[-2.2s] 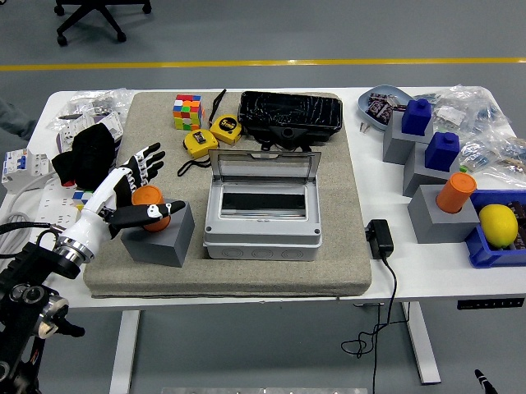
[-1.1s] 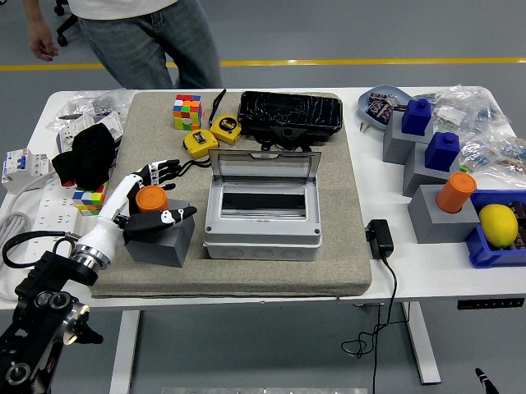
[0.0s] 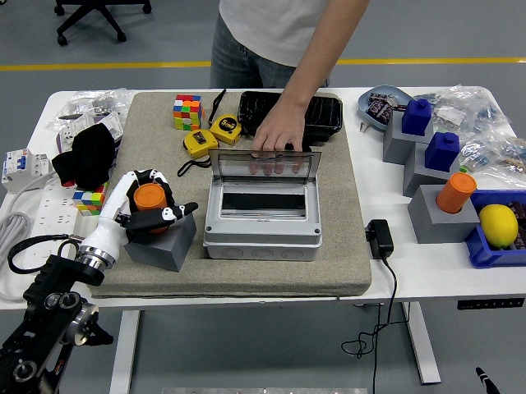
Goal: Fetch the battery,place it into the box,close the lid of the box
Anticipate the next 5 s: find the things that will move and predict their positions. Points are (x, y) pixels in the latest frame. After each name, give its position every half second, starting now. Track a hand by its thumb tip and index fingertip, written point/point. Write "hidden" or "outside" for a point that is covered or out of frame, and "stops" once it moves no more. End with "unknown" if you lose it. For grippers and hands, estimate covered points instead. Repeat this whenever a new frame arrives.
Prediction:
orange cylindrical battery: (153, 208) (152, 205) (140, 185) (167, 181) (222, 193) (267, 211) (264, 202) (259, 201) (258, 200) (258, 204) (255, 205)
left robot hand: (197, 205)/(168, 185) (196, 201)/(167, 182) (186, 180)/(154, 162) (214, 186)/(187, 161) (268, 215)/(250, 176) (310, 239)/(295, 188) (307, 227)/(292, 184) (304, 223)/(284, 186) (309, 218)/(283, 185) (309, 220)/(282, 188) (312, 215)/(300, 178)
human hand on the left: outside (219, 34)/(216, 38) (214, 38)/(210, 43) (212, 40)/(208, 45) stops

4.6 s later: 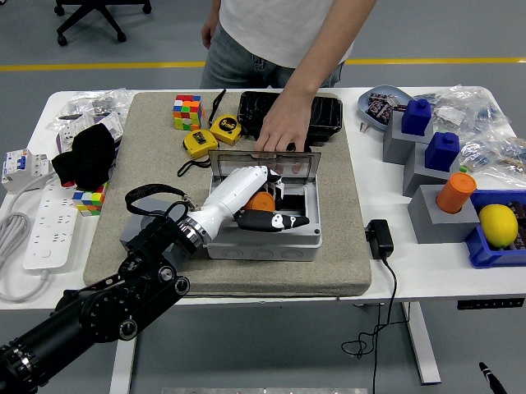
orange cylindrical battery: (258, 205) (254, 204) (253, 204) (253, 204) (253, 204) (263, 208) (274, 210) stops
left robot hand: (308, 221)/(282, 189) (312, 213)/(305, 176) (318, 211)/(312, 168) (315, 167)/(313, 114) (215, 88)/(216, 50) (169, 67)/(169, 34) (176, 76)/(174, 43) (203, 109)/(188, 80) (228, 137)/(205, 111) (247, 151)/(225, 124) (267, 154)/(245, 124)
human hand on the left: (210, 41)/(207, 47) (210, 41)/(207, 47) (210, 41)/(207, 47) (210, 41)/(207, 47) (215, 36)/(211, 42) (221, 29)/(219, 34) (217, 34)/(215, 40) (214, 37)/(211, 42) (212, 39)/(208, 45) (209, 41)/(205, 47) (207, 41)/(203, 47)
human hand on the right: (262, 154)/(251, 172) (262, 154)/(253, 171) (260, 154)/(251, 170) (259, 154)/(251, 170) (348, 141)/(350, 154) (265, 207)/(240, 213) (365, 163)/(374, 159) (299, 157)/(298, 166) (259, 154)/(253, 171) stops

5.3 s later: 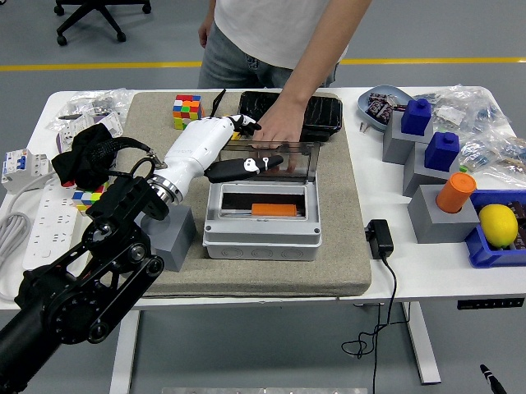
transparent box lid: (265, 161) (265, 166) (265, 176) (264, 188) (264, 197) stops
left robot hand: (283, 159)/(261, 128) (290, 176)/(269, 144) (306, 209)/(288, 171) (314, 231)/(297, 192) (317, 248)/(301, 209) (316, 227)/(299, 187) (233, 132)/(223, 98) (117, 90)/(140, 73) (76, 105)/(114, 98) (126, 121)/(135, 108) (145, 128)/(150, 115)
right robot hand: (482, 366)/(482, 392) (484, 363)/(484, 392) (485, 364)/(485, 392) (485, 364)/(485, 392) (485, 365)/(485, 392) (485, 365)/(485, 392) (483, 366)/(483, 392) (481, 367)/(481, 392) (483, 366)/(482, 392) (492, 364)/(491, 392) (503, 356)/(500, 387)
human hand on the left: (206, 41)/(203, 47) (206, 41)/(203, 47) (205, 41)/(202, 47) outside outside (65, 16)/(62, 22) outside outside outside outside outside
human hand on the right: (258, 154)/(252, 171) (258, 154)/(252, 171) (259, 150)/(253, 167) (248, 146)/(252, 168) (231, 138)/(251, 171) (90, 103)/(100, 113) outside outside outside outside outside

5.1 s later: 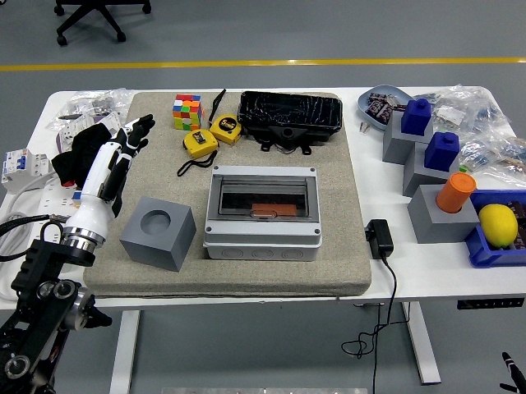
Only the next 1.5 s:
left robot hand: (147, 129)/(152, 116) (151, 129)/(156, 116) (165, 131)/(169, 120) (178, 136)/(183, 125)
right robot hand: (505, 354)/(501, 385) (517, 343)/(515, 382) stops

